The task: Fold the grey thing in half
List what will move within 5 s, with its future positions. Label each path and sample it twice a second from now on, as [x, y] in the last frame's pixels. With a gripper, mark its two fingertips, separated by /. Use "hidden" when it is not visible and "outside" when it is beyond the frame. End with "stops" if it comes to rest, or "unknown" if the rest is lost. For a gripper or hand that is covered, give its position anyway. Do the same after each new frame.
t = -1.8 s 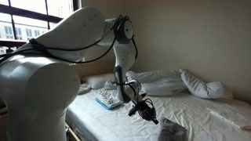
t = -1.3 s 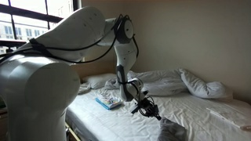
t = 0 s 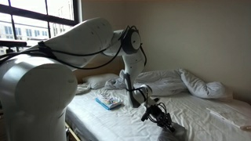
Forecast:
gripper: [175, 130]/[174, 131] [174, 134]/[173, 135] [170, 131]/[169, 132] [164, 130]/[163, 131] [160, 129]/[159, 129] [156, 122]/[155, 123] [162, 112]/[162, 113] [174, 115]/[174, 115] [178, 123]/[178, 123] [178, 129]/[178, 129] [177, 131]/[176, 131]

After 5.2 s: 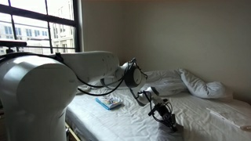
gripper: [177, 131]/[177, 131] [177, 126]/[177, 126] [178, 126]/[177, 127] [178, 126]/[178, 127] [178, 125]/[178, 126] [178, 128]/[177, 128] [177, 127]/[176, 128] [180, 128]/[180, 128] [182, 116]/[181, 116] [179, 107]/[179, 107] [177, 103]/[177, 103]

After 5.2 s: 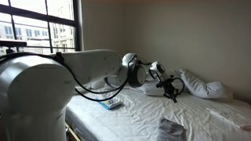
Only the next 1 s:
gripper: [177, 102]/[176, 103] [184, 99]/[183, 99] [183, 97]/[182, 97]

